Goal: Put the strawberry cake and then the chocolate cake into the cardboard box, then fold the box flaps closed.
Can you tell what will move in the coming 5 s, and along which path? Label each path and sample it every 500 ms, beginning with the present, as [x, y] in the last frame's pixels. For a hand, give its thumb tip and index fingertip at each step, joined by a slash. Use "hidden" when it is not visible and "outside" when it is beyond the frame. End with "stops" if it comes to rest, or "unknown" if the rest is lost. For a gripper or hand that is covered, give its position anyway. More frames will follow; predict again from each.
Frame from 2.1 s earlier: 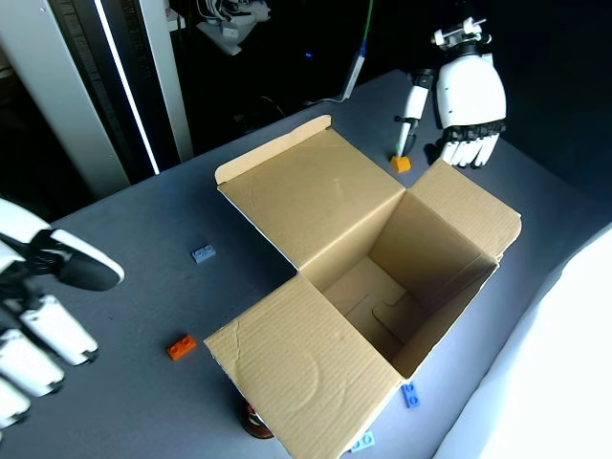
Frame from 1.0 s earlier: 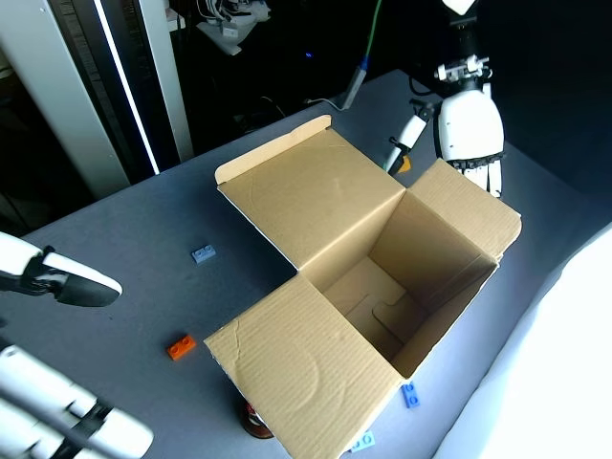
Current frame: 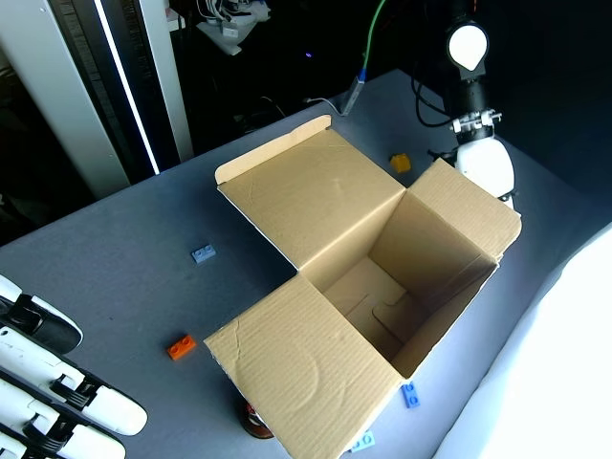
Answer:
strawberry cake: hidden hidden hidden hidden hidden hidden hidden [518, 183] [515, 181] [512, 178] [501, 179]
left robot hand: [79, 339]/[143, 420] [80, 339]/[145, 418] [81, 339]/[147, 414] [83, 337]/[150, 409] [84, 335]/[153, 404] [86, 334]/[155, 404] [87, 334]/[157, 401] [89, 332]/[157, 400] [90, 331]/[157, 398] stops
right robot hand: [430, 203]/[473, 234] [428, 208]/[463, 238] [428, 213]/[457, 240] [431, 214]/[454, 239] [431, 214]/[453, 238] [435, 206]/[461, 232] [455, 194]/[493, 225] [477, 185]/[520, 218] [480, 181]/[521, 217] [477, 178]/[516, 217] [469, 178]/[503, 220]

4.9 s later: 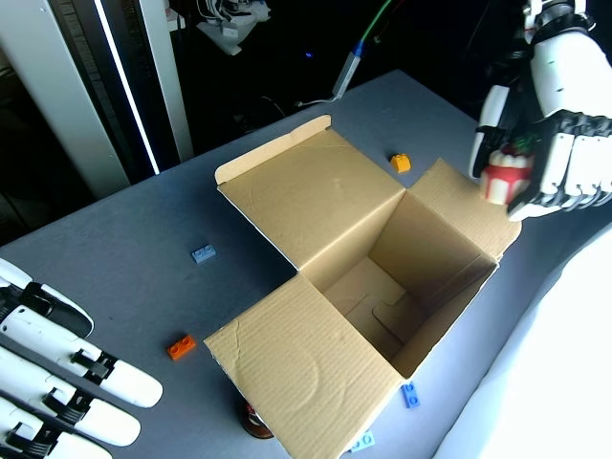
strawberry cake: [509, 176] [472, 189] [446, 214] [439, 226] [420, 255] [381, 324] [388, 321] stops
left robot hand: [91, 328]/[159, 394] [93, 327]/[161, 391] [94, 325]/[161, 389] [95, 324]/[164, 385] [98, 320]/[169, 378] [98, 320]/[169, 378] [99, 337]/[166, 419] [129, 350]/[191, 443] [185, 359]/[254, 447] [223, 364]/[292, 454] [243, 370]/[308, 456]
right robot hand: [474, 176]/[512, 217] [447, 185]/[468, 229] [424, 203]/[431, 256] [418, 212]/[414, 273] [401, 218]/[396, 281] [382, 228]/[374, 296] [413, 222]/[436, 294] [451, 195]/[499, 262] [492, 172]/[567, 228] [474, 168]/[539, 216] [455, 161]/[510, 205]

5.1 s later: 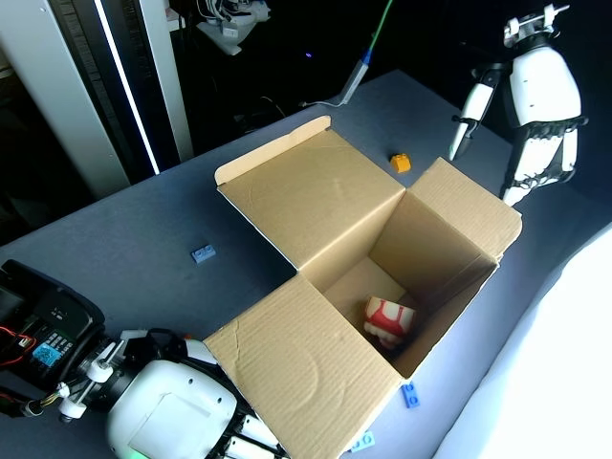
chocolate cake: hidden [262, 413] [262, 413] [259, 412] [235, 411] [195, 428] [180, 432] [227, 369] [323, 251] hidden hidden
left robot hand: [247, 371]/[311, 456] [251, 377]/[306, 449] [250, 381]/[295, 439] [245, 385]/[281, 431] [224, 390]/[257, 439] [184, 404]/[217, 457] [164, 403]/[204, 457] [201, 339]/[262, 409] [306, 234]/[378, 280] [359, 234]/[421, 263] [382, 241]/[436, 265]
right robot hand: [451, 159]/[506, 203] [447, 152]/[495, 195] [440, 150]/[487, 190] [430, 147]/[479, 186] [429, 144]/[476, 184] [424, 140]/[470, 180] [418, 138]/[465, 177] [412, 135]/[461, 173] [417, 136]/[466, 177] stops

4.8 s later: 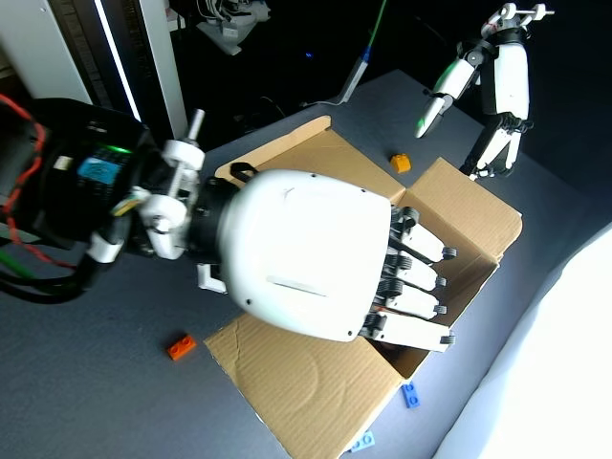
left robot hand: [375, 236]/[431, 260] [392, 249]/[443, 273] [394, 251]/[441, 274] [395, 245]/[461, 272] [396, 239]/[481, 270] [384, 235]/[490, 277] [319, 239]/[456, 322] [252, 305]/[354, 433] [174, 355]/[219, 457] [158, 348]/[223, 455] [160, 333]/[224, 432]
right robot hand: [417, 136]/[467, 178] [417, 135]/[466, 177] [416, 134]/[464, 176] [420, 131]/[465, 178] [424, 128]/[467, 180] [426, 124]/[467, 182] [421, 114]/[459, 186] [409, 97]/[436, 188] [390, 107]/[408, 202] [371, 129]/[386, 221] [365, 137]/[378, 232]

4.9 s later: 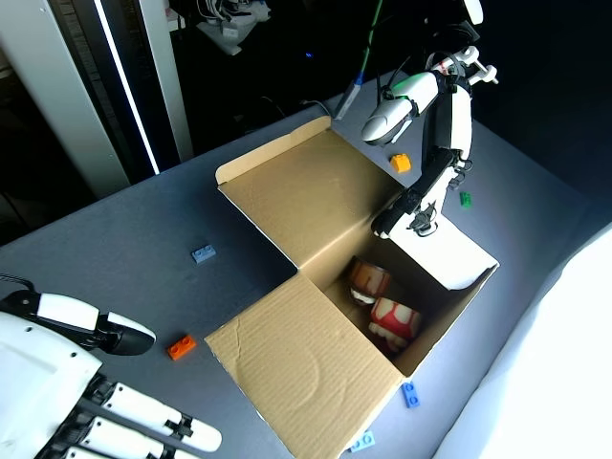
cardboard box: [354, 283] [354, 283] [356, 280] [362, 267] [363, 264] [364, 267] [365, 267] [363, 264] stops
left robot hand: [153, 339]/[218, 441] [188, 313]/[248, 397] [216, 295]/[279, 372] [247, 267]/[337, 341] [273, 236]/[368, 307] [288, 230]/[379, 298] [302, 225]/[387, 294] [318, 214]/[392, 292] [314, 227]/[383, 303] [303, 243]/[372, 335] [291, 260]/[360, 367]
right robot hand: [365, 139]/[377, 232] [365, 132]/[382, 230] [377, 115]/[399, 221] [428, 114]/[452, 210] [443, 116]/[456, 192] [421, 115]/[431, 181] [397, 111]/[406, 175] [378, 105]/[386, 173] [354, 99]/[364, 163] [341, 93]/[354, 155] [328, 87]/[344, 148]

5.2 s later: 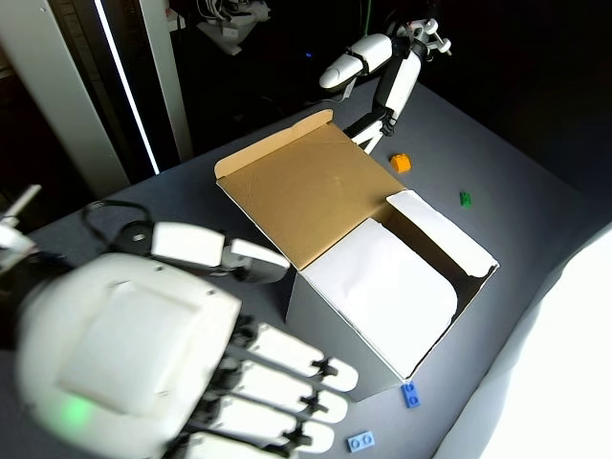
cardboard box: [363, 261] [365, 249] [381, 257] [392, 278] [392, 288] stops
left robot hand: [287, 267]/[355, 380] [177, 273]/[228, 401] [175, 269]/[227, 401] [176, 268]/[227, 397] [176, 267]/[228, 394] [177, 266]/[230, 391] [178, 265]/[230, 389] [178, 265]/[230, 389] [178, 265]/[230, 389] [178, 266]/[215, 381] [178, 268]/[169, 359]
right robot hand: [323, 84]/[339, 145] [347, 68]/[370, 143] [376, 66]/[391, 157] [386, 75]/[393, 173] [384, 105]/[404, 200] [400, 145]/[435, 238] [409, 157]/[447, 250] [405, 146]/[438, 237] [402, 136]/[428, 224] [411, 106]/[437, 185] [395, 96]/[408, 141]

